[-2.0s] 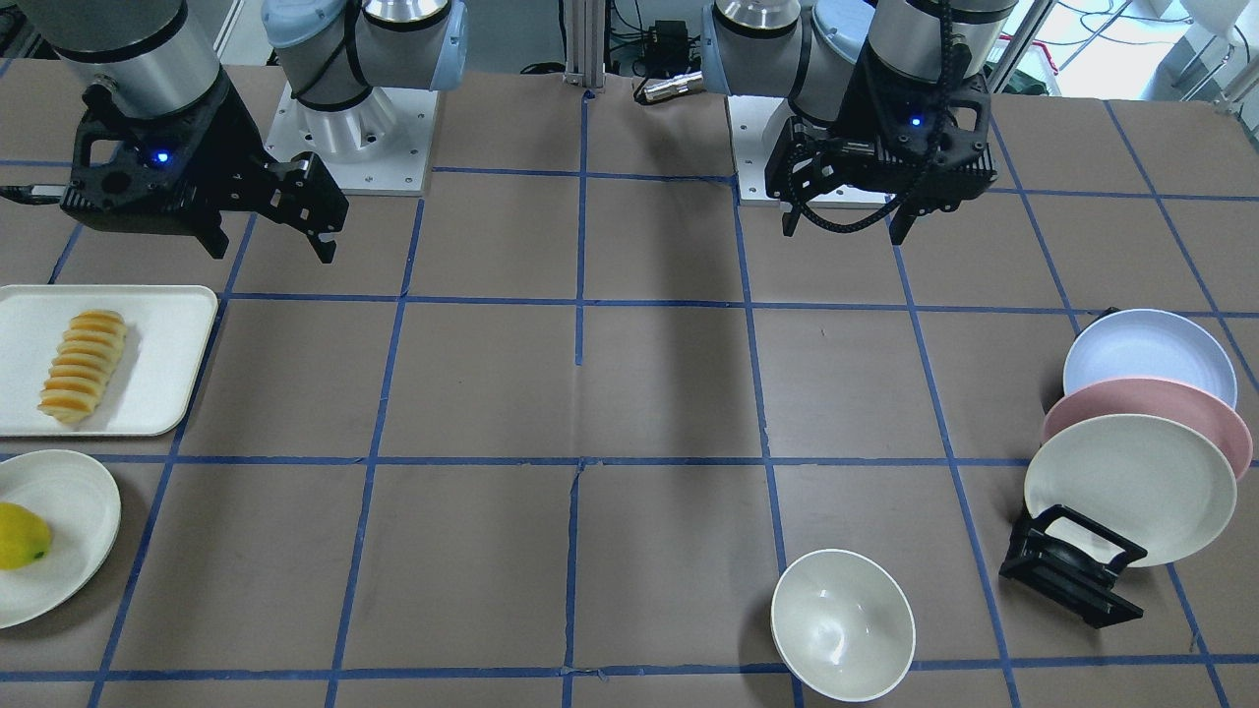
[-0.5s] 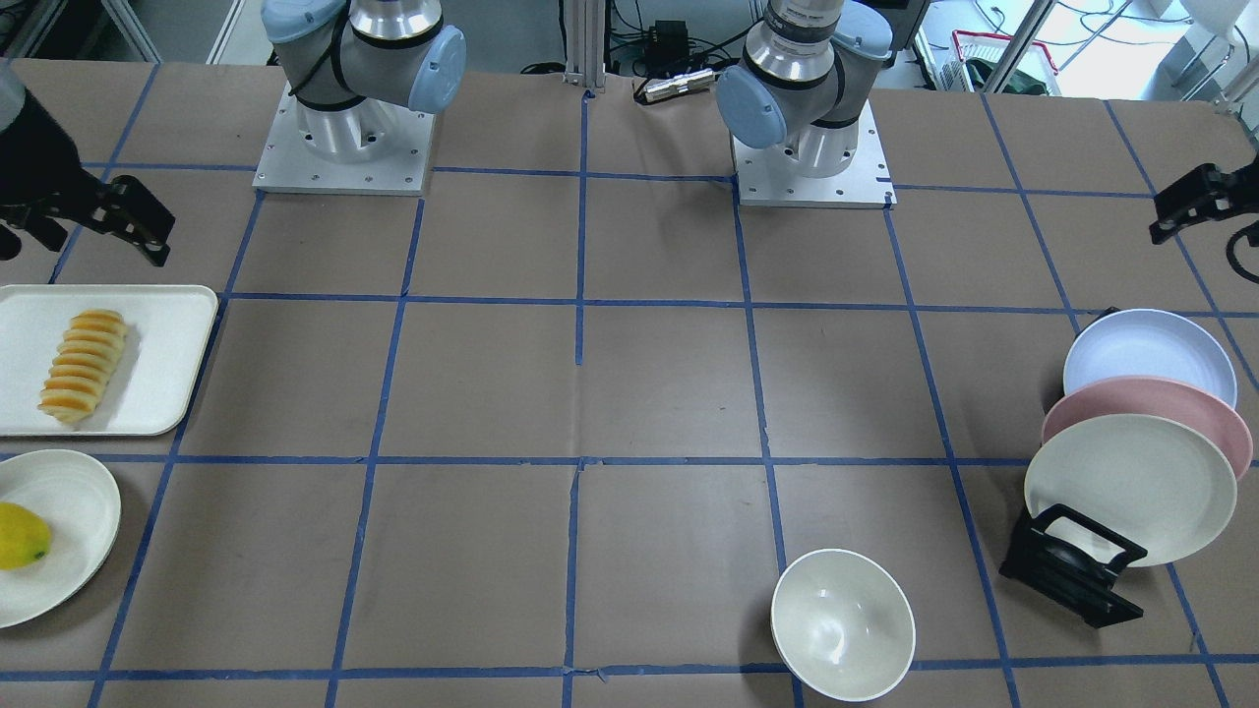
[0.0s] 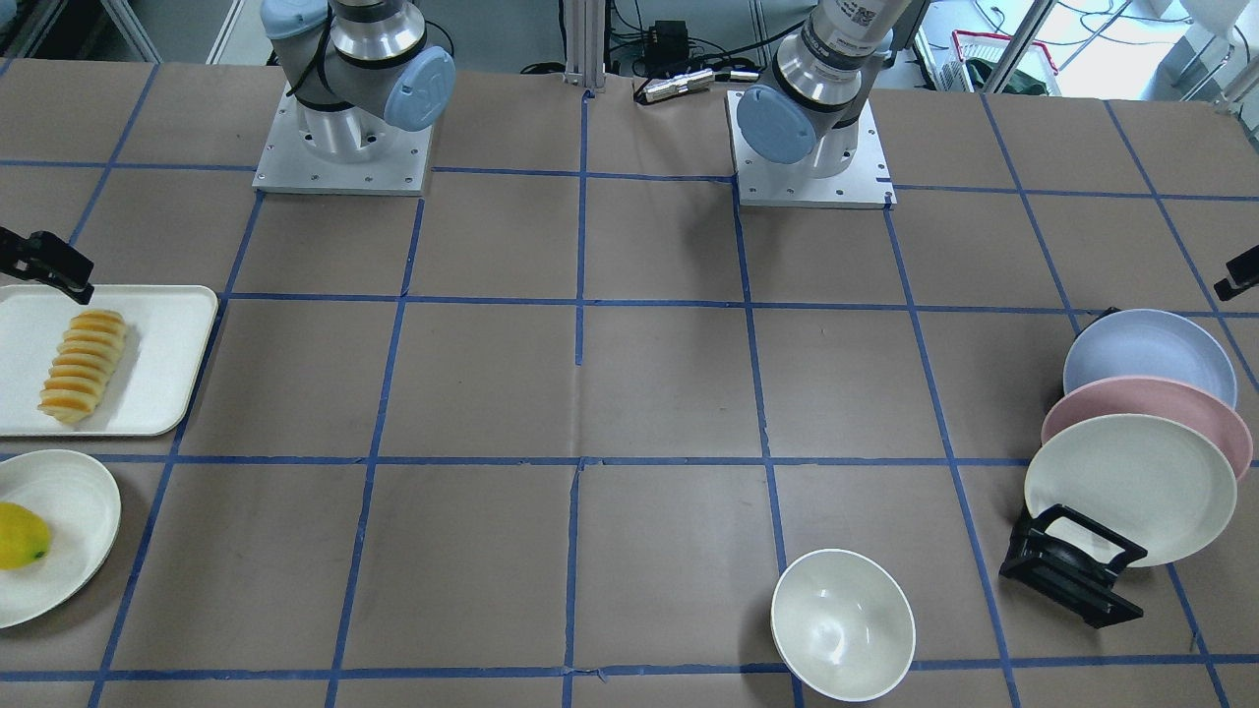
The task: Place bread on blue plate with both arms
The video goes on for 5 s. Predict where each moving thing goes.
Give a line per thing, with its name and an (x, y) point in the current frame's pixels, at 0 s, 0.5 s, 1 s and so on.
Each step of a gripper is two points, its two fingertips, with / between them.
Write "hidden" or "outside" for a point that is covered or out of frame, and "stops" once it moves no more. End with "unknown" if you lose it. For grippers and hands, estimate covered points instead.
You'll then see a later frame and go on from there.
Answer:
ridged bread loaf: (83, 366) (83, 366) (83, 365) (83, 365) (83, 364) (81, 346) (95, 337) (128, 339) (192, 341) (256, 343) (322, 347)
blue plate: (1149, 368) (1149, 368) (1147, 366) (1145, 364) (1143, 362) (1153, 349) (1156, 319) (1121, 295) (957, 348) (792, 401) (651, 446)
robot's left gripper: outside/(1220, 295) (1248, 314)/(1195, 337) (1230, 329)/(1179, 352) (1212, 341)/(1183, 353) (1201, 347)/(1201, 347) (1225, 332)/(1225, 332) (1236, 294)/(1236, 294) (1218, 259)/(1218, 259) (1075, 305)/(1075, 305) (862, 391)/(862, 391) (715, 457)/(715, 457)
robot's right gripper: (85, 297)/outside (80, 332)/(3, 324) (89, 365)/(15, 358) (108, 373)/(38, 367) (109, 371)/(59, 367) (93, 353)/(80, 351) (89, 341)/(76, 339) (143, 348)/(133, 346) (225, 348)/(214, 346) (263, 350)/(253, 348) (330, 354)/(320, 351)

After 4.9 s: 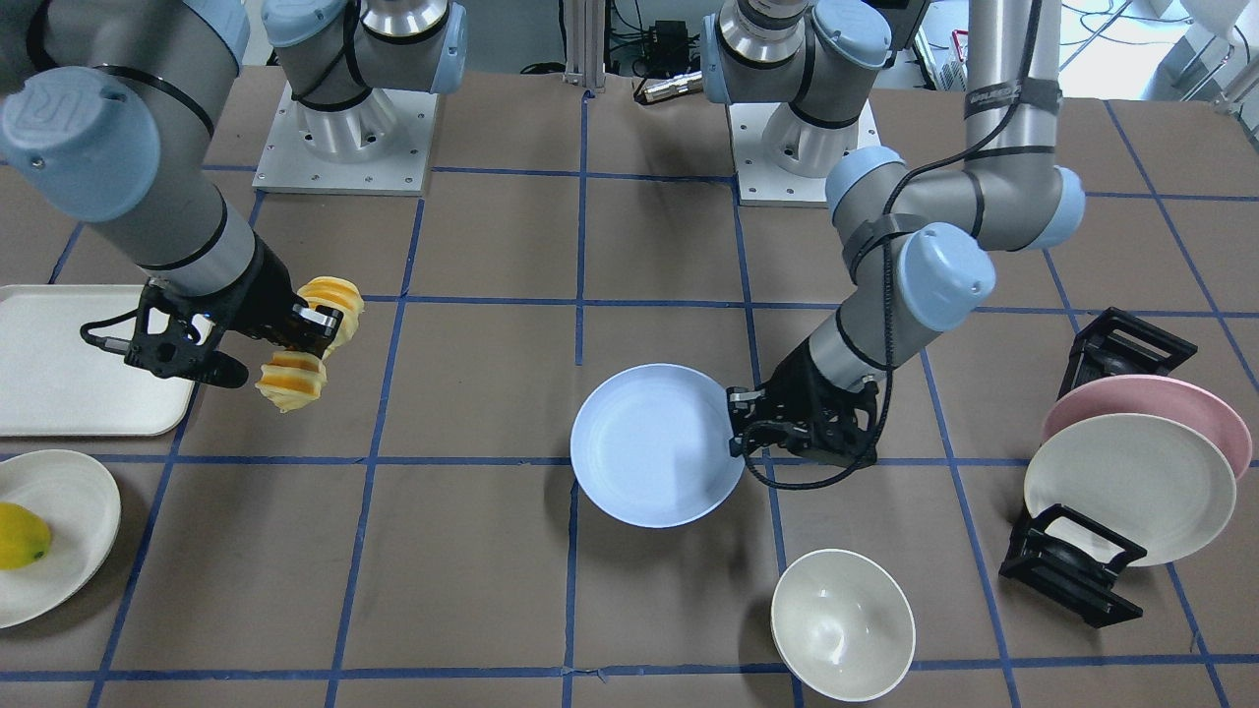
ridged bread loaf: (309, 344) (380, 362) (452, 379) (515, 406) (571, 439) (578, 446) stops
blue plate: (657, 444) (623, 454) (590, 464) (574, 468) stops
robot's left gripper: (737, 449)/(737, 449) (657, 470)/(657, 470) (674, 473)/(642, 468) (772, 441)/(699, 429) (854, 346)/(766, 335) (883, 276)/(789, 267) (889, 260)/(795, 252) stops
robot's right gripper: (319, 353)/(309, 350) (358, 360)/(349, 357) (451, 382)/(441, 380) (531, 412)/(522, 411) (581, 445)/(572, 444) (587, 452)/(575, 452) (615, 452)/(568, 452) (615, 447)/(551, 448) (547, 420)/(468, 414) (415, 339)/(327, 328) (367, 301)/(274, 287)

